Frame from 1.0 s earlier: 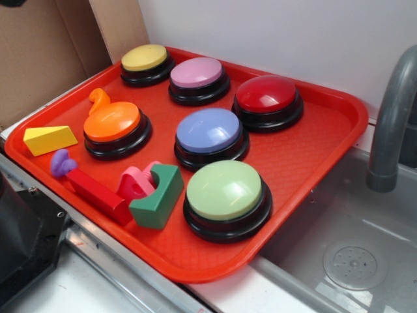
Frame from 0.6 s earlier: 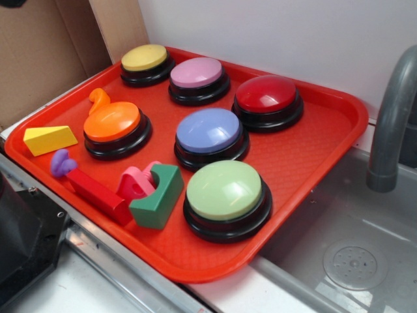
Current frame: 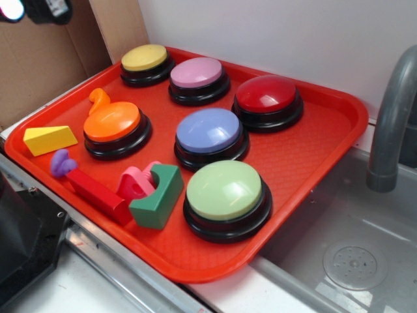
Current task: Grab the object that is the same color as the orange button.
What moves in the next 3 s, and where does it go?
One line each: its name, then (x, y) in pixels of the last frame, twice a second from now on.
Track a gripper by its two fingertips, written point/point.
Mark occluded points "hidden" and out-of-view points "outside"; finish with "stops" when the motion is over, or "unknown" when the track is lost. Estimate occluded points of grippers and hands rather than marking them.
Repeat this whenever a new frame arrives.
small orange curved toy: (99, 103) (99, 103) (98, 103) (98, 103) (97, 104) (99, 99) (103, 75)
robot's right gripper: (23, 20)/(62, 21) (47, 50)/(93, 41) (72, 86)/(114, 74) (85, 112)/(123, 99) (92, 108)/(118, 99) (99, 109)/(121, 102) (103, 70)/(125, 64)

